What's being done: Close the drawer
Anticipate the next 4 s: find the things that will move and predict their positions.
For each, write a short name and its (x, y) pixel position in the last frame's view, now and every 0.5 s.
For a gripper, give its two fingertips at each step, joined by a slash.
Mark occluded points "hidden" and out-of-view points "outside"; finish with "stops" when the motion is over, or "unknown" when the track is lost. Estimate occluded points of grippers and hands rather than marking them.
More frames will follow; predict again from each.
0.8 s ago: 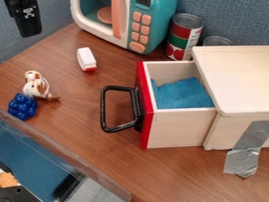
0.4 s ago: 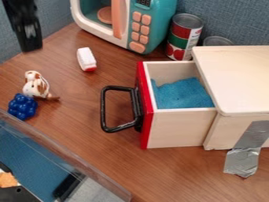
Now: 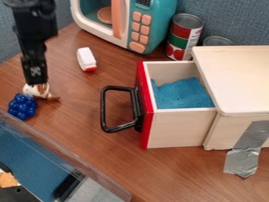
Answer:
wooden drawer with red front: (174, 103) (174, 103) (174, 103) (174, 103) (190, 104) (212, 103) (229, 102) (234, 102) (234, 102)
black robot gripper: (37, 84)/(37, 78) (53, 102)/(53, 96) (68, 119)/(69, 113) (86, 125)/(87, 119) (108, 131)/(109, 125) (129, 123)/(128, 117) (146, 110)/(144, 105) (151, 106)/(150, 101) (153, 103)/(151, 98)

